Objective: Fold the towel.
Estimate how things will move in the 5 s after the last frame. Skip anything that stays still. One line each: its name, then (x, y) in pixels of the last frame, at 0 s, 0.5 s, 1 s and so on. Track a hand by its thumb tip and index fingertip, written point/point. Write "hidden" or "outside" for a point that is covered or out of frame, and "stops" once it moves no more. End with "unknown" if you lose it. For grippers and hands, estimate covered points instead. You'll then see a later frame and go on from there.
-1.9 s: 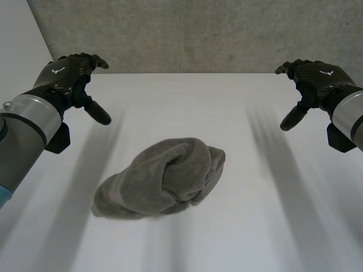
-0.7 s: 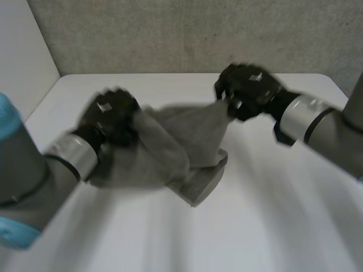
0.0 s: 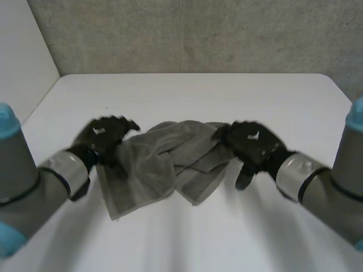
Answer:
gray towel: (164, 162) (174, 159) (184, 157) (192, 155) (193, 154) (193, 154) (197, 151) (202, 147) (201, 145) (202, 143) (192, 134)
left hand: (125, 178)/(138, 129) (145, 184)/(159, 141) (152, 171)/(162, 145) (153, 162)/(163, 128) (186, 186)/(196, 147) (195, 175)/(202, 150) (185, 151)/(190, 137) (160, 133)/(165, 119) (149, 134)/(154, 119) (154, 137)/(161, 121) (131, 105)/(140, 90)
right hand: (239, 187)/(214, 137) (231, 167)/(215, 139) (244, 151)/(235, 136) (258, 159)/(243, 119) (262, 189)/(243, 141) (257, 201)/(237, 152) (245, 203)/(227, 160) (244, 186)/(233, 162) (275, 160)/(259, 136) (216, 170)/(206, 124) (191, 165)/(190, 118)

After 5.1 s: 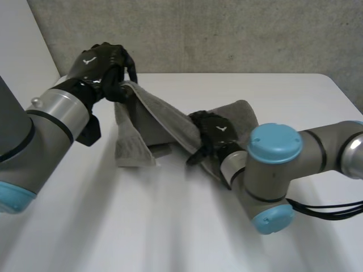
gray towel: (190, 132) (181, 151) (185, 157) (186, 157) (186, 157) (186, 157) (186, 157) (185, 156) (183, 138) (187, 66) (184, 76)
left hand: (125, 97)/(134, 83) (112, 118)/(119, 108) (119, 129)/(125, 119) (119, 129)/(125, 118) (120, 130)/(127, 120) (121, 131)/(127, 120) (121, 132)/(128, 120) (122, 132)/(129, 121) (122, 131)/(128, 120) outside outside
right hand: (189, 163)/(190, 117) (255, 160)/(250, 120) (243, 194)/(231, 157) (280, 205)/(259, 171) (277, 204)/(259, 178) (276, 200)/(259, 176) (275, 199)/(258, 175) (270, 189)/(257, 174) (269, 169)/(259, 158) outside outside

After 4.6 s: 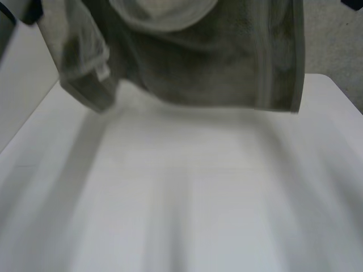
gray towel: (187, 51) (184, 82) (180, 113) (177, 144) (176, 145) (173, 147) (174, 145) (174, 143) (176, 140) (179, 132) (182, 95)
left hand: outside outside outside (128, 153)/(136, 143) (126, 158)/(133, 149) (113, 174)/(120, 160) (111, 169)/(116, 155) (109, 164)/(112, 149) (98, 160)/(101, 145) (81, 151)/(89, 132) (78, 109)/(87, 94)
right hand: outside outside outside (262, 168)/(237, 123) (269, 155)/(254, 136) (291, 141)/(283, 132) (293, 138)/(286, 130) (296, 135)/(290, 128) (298, 131)/(293, 122) (292, 120)/(286, 109) (277, 75)/(269, 60)

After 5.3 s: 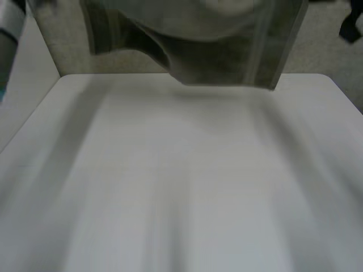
gray towel: (200, 35) (186, 128) (183, 129) (188, 126) (183, 144) (185, 151) (185, 147) (186, 147) (186, 148) (186, 148) (197, 149)
left hand: outside (85, 153)/(96, 133) (82, 159)/(90, 143) (60, 152)/(70, 131) (62, 135)/(71, 117) (81, 134)/(88, 119) (88, 131)/(94, 117) (82, 126)/(89, 92) (79, 140)/(86, 95) (79, 156)/(87, 110) (79, 157)/(87, 110)
right hand: outside (293, 134)/(286, 126) (299, 134)/(294, 126) (312, 124)/(306, 115) (314, 127)/(305, 113) (300, 132)/(291, 117) (291, 130)/(282, 114) (293, 120)/(282, 84) (296, 150)/(280, 108) (296, 176)/(283, 149) (306, 148)/(299, 137)

